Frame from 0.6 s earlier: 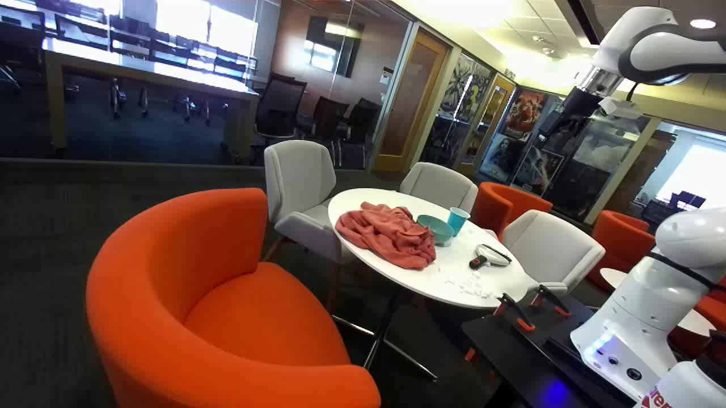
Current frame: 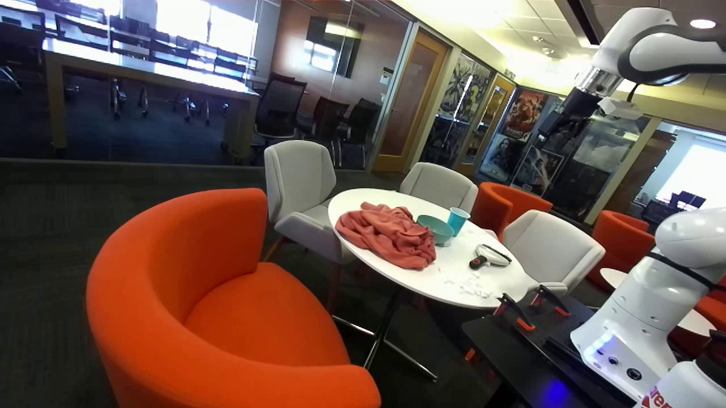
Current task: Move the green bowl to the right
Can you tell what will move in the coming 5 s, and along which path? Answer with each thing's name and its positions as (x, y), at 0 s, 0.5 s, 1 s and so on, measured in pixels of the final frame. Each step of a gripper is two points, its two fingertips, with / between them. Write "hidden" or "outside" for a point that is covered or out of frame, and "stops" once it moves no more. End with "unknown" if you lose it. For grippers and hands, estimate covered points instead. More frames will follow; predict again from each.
green bowl: (434, 230) (434, 230) (434, 230) (434, 230) (434, 230) (434, 230) (434, 230) (435, 231) (438, 232) (439, 232) (459, 230)
gripper: (554, 149)/(537, 148) (545, 173)/(522, 168) (540, 210)/(516, 201) (541, 219)/(517, 210) (517, 223)/(496, 211) (488, 224)/(469, 213) (476, 232)/(457, 223) (464, 240)/(447, 233) (457, 242)/(451, 240) (455, 237)/(453, 237) (475, 236)/(474, 235)

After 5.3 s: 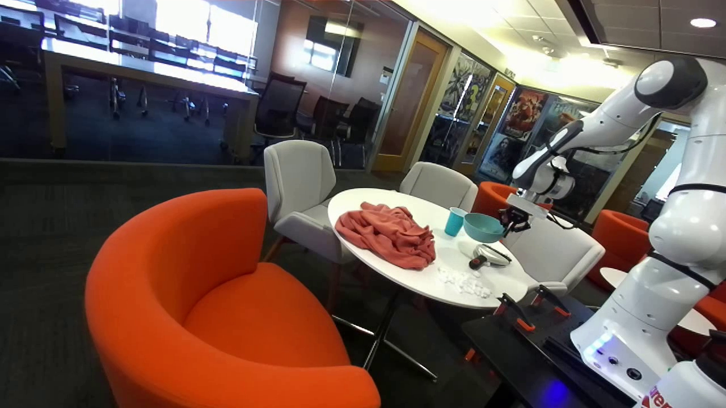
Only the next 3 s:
green bowl: (483, 228) (519, 227) (516, 222) (508, 221) (494, 227) (490, 232) (490, 234)
gripper: (504, 236)/(503, 236) (540, 238)/(539, 237) (535, 234)/(534, 233) (524, 232)/(524, 231) (507, 238)/(506, 237) (502, 241)/(502, 241) (504, 243)/(500, 237)

